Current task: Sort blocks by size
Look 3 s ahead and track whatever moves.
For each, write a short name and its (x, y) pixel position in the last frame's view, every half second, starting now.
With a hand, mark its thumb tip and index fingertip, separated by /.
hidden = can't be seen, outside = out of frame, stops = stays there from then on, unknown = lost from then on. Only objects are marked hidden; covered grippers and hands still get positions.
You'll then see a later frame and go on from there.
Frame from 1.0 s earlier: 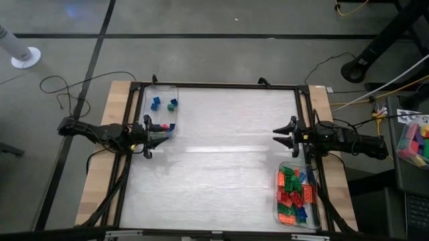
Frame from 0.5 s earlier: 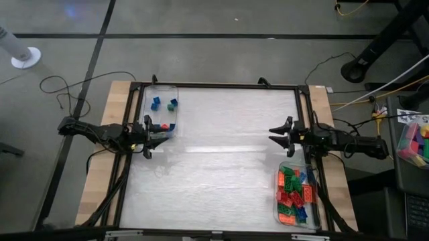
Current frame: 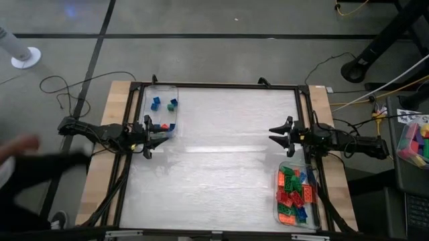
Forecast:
hand on the left: (38, 138)/(38, 145) (62, 24)/(64, 30) outside outside outside outside outside

